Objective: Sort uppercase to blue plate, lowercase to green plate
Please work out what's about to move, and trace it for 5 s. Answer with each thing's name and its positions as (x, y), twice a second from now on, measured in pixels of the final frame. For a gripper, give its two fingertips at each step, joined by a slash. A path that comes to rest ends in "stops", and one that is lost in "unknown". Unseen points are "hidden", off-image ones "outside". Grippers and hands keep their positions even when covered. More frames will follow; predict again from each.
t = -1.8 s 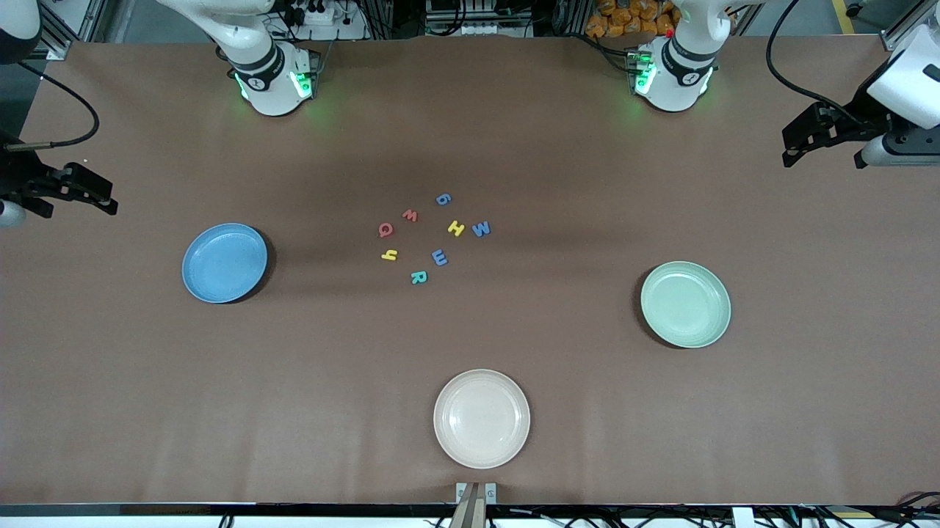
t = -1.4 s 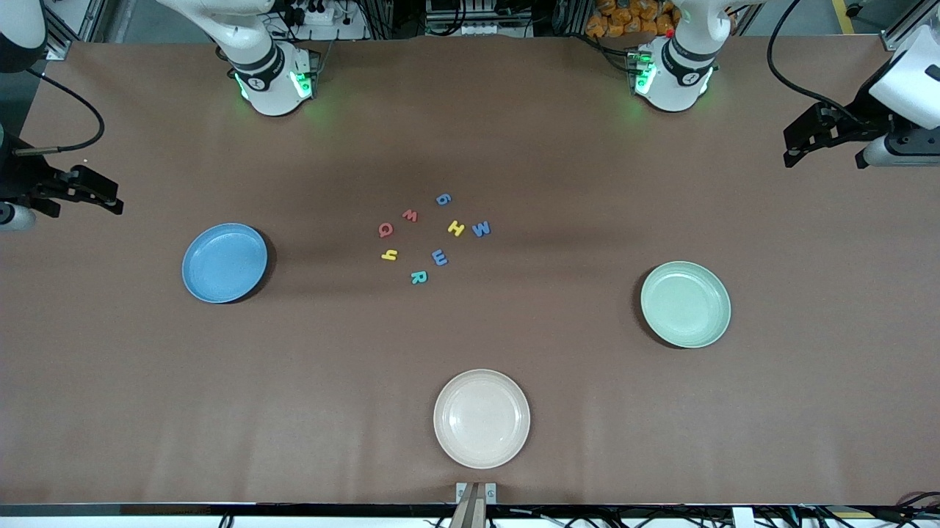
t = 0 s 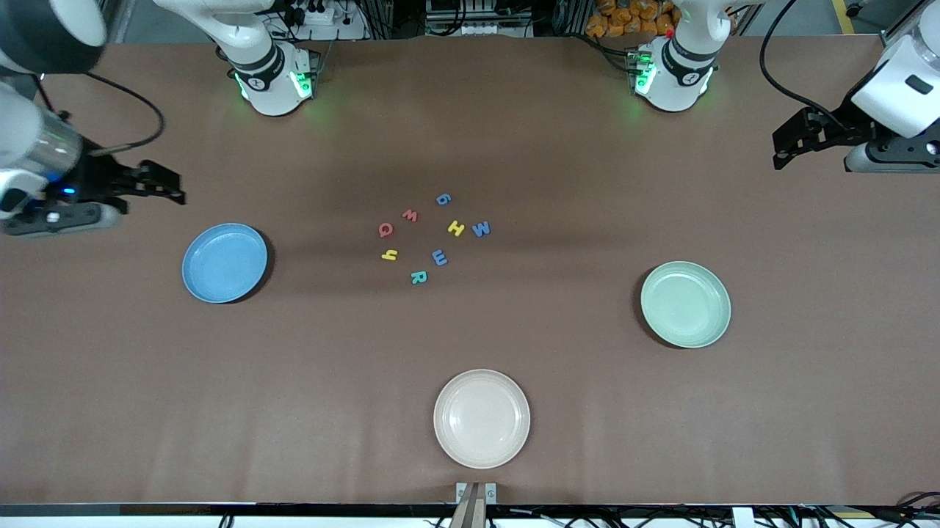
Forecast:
robot's left gripper: (777, 166)/(841, 167) (691, 171)/(750, 180) (663, 189)/(718, 200) (660, 192)/(715, 202) (661, 195)/(716, 206) (661, 195)/(715, 206) (661, 196)/(715, 206) (660, 195)/(714, 206) (658, 195)/(713, 206) (650, 198)/(703, 210) (543, 202)/(587, 224)
robot's right gripper: (135, 209)/(187, 200) (248, 226)/(293, 221) (308, 235)/(348, 233) (346, 234)/(383, 233) (366, 228)/(398, 227) (370, 229)/(396, 229) (373, 230)/(392, 230) (376, 231)/(390, 231) (367, 233)/(381, 233) (312, 254)/(327, 252) (258, 265)/(273, 261)

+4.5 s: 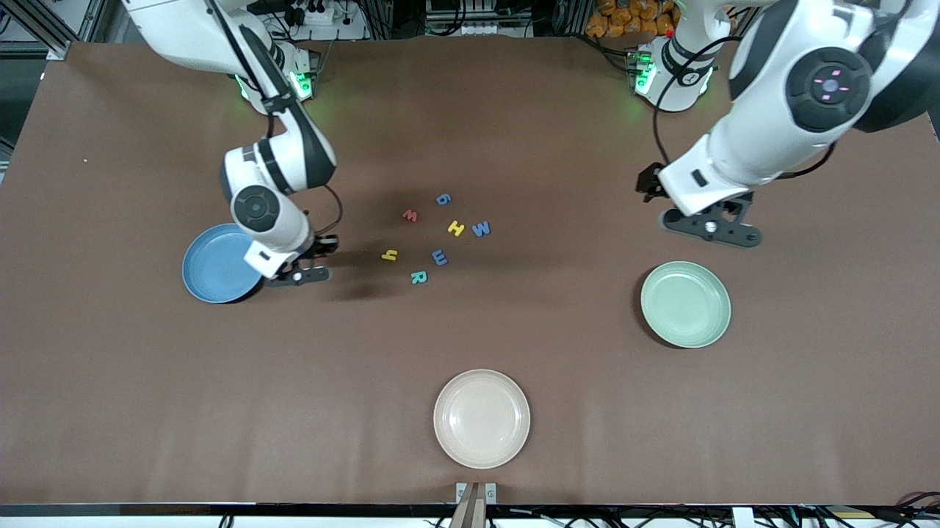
robot's left gripper: (646, 199)/(700, 211) (536, 201)/(580, 225) (465, 196)/(498, 223) (448, 209)/(471, 241) (444, 217)/(462, 251) (447, 224)/(464, 258) (429, 224)/(441, 254) (408, 227)/(413, 249) (400, 239)/(405, 260) (389, 243)/(393, 263) (386, 249)/(390, 268)
robot's right gripper: (307, 256)/(322, 253) (255, 265)/(270, 262) (235, 267)/(256, 261) (240, 267)/(269, 260) (302, 259)/(330, 257) (304, 261)/(333, 259) (295, 267)/(328, 263) (289, 270)/(328, 266) (286, 274)/(325, 270) (279, 275)/(318, 273) (266, 279)/(305, 278)

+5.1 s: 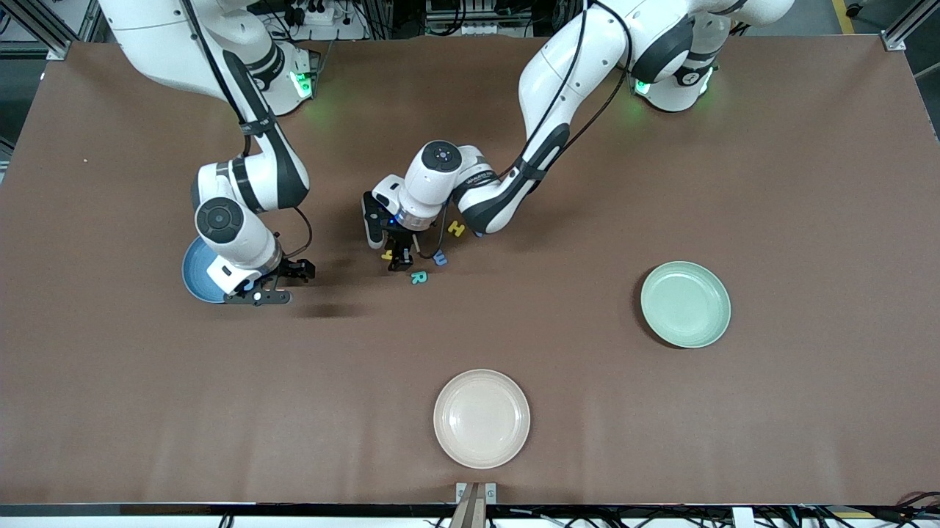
yellow lowercase letter h: (389, 255) (389, 255) (389, 255) (389, 255) (388, 254) (388, 254) (385, 254) (415, 261) hidden hidden hidden
robot's left gripper: (386, 249)/(390, 269) (385, 245)/(389, 265) (384, 245)/(388, 264) (384, 245)/(388, 262) (384, 247)/(386, 260) (383, 250)/(385, 259) (377, 251)/(380, 260) (413, 256)/(418, 266) (542, 276)/(549, 286) (658, 277)/(666, 287) (698, 283)/(707, 291)
robot's right gripper: (265, 279)/(304, 279) (265, 280)/(304, 280) (265, 280)/(304, 280) (265, 280)/(304, 280) (265, 280)/(304, 280) (265, 280)/(304, 280) (265, 280)/(304, 280) (266, 279)/(306, 279) (280, 277)/(319, 279) (338, 253)/(377, 257) (372, 238)/(412, 238)

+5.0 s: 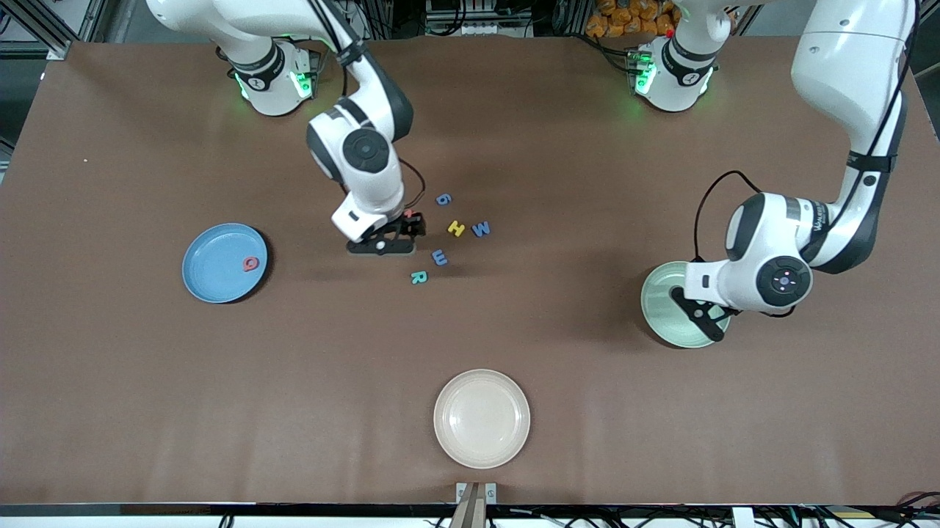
robot's left gripper: (698, 283)/(706, 291) (692, 285)/(711, 304) (707, 294)/(743, 327) (723, 266)/(772, 297) (733, 256)/(791, 274) (718, 249)/(776, 258) (718, 241)/(776, 249) stops
robot's right gripper: (372, 239)/(411, 238) (391, 230)/(430, 229) (394, 230)/(432, 228) (394, 245)/(432, 242) (399, 268)/(436, 267) (394, 292)/(431, 286) (397, 291)/(431, 284) (398, 290)/(428, 282) (401, 286)/(428, 280) (404, 282)/(428, 277) (411, 279)/(426, 276)

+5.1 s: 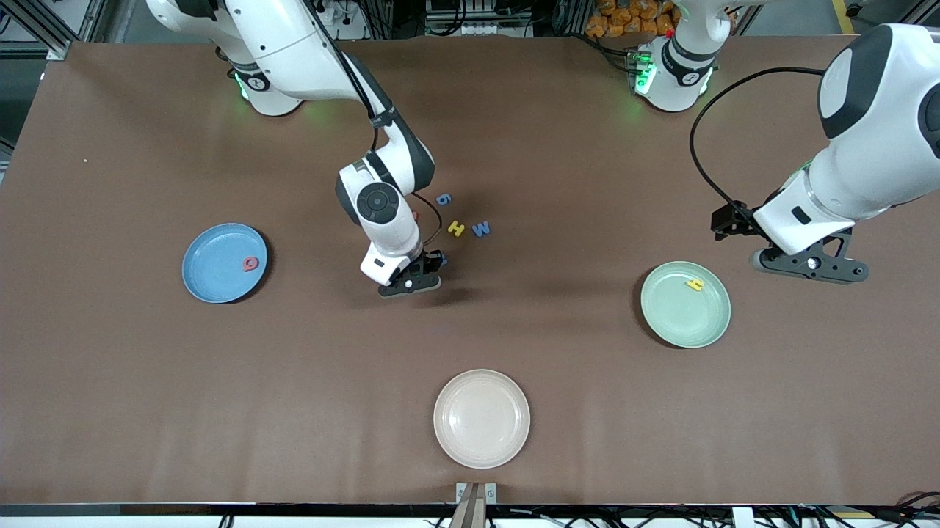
robot's left gripper: (719, 236)/(776, 245) (714, 235)/(770, 244) (672, 225)/(726, 239) (566, 213)/(612, 230) (496, 221)/(539, 232) (452, 236)/(493, 231) (434, 261)/(468, 251) (430, 263)/(458, 255) (429, 260)/(451, 253) (435, 259)/(445, 256) (462, 282)/(473, 279)
robot's right gripper: (411, 279)/(426, 276) (410, 273)/(425, 270) (365, 292)/(380, 286) (299, 289)/(315, 282) (240, 266)/(255, 258) (206, 259)/(223, 250) (208, 263)/(234, 248) (223, 271)/(249, 257) (234, 271)/(262, 256) (253, 270)/(282, 255) (285, 268)/(314, 255)

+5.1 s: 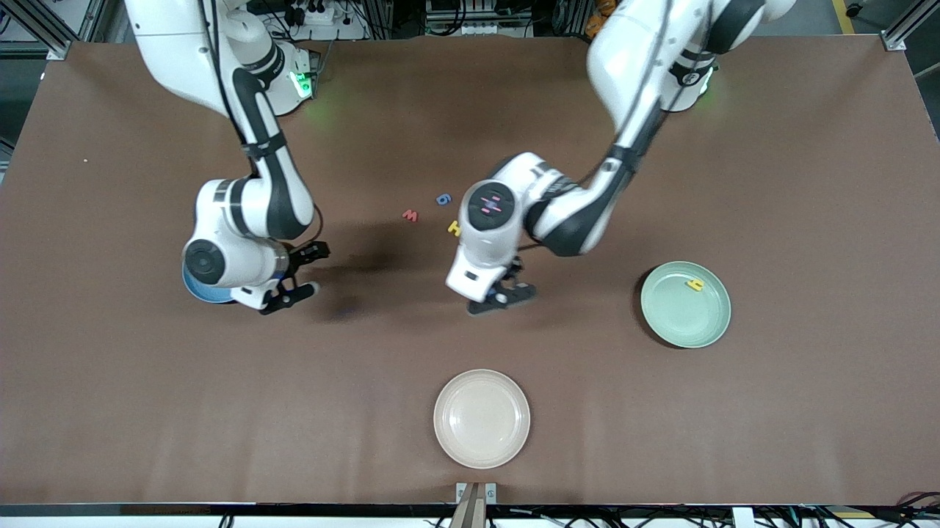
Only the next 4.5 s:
robot's left gripper: (477, 287)/(489, 284) (580, 301)/(592, 301) (643, 296)/(655, 299) (673, 291)/(685, 294) (676, 292)/(693, 297) (667, 290)/(707, 303) (667, 293)/(708, 307) (667, 293)/(708, 307) (663, 293)/(704, 306) (650, 292)/(690, 304)
robot's right gripper: (295, 266)/(324, 253) (349, 254)/(380, 245) (396, 229)/(427, 231) (424, 209)/(453, 222) (434, 206)/(462, 222) (444, 214)/(468, 231) (449, 218)/(469, 232) (447, 223)/(465, 235) stops

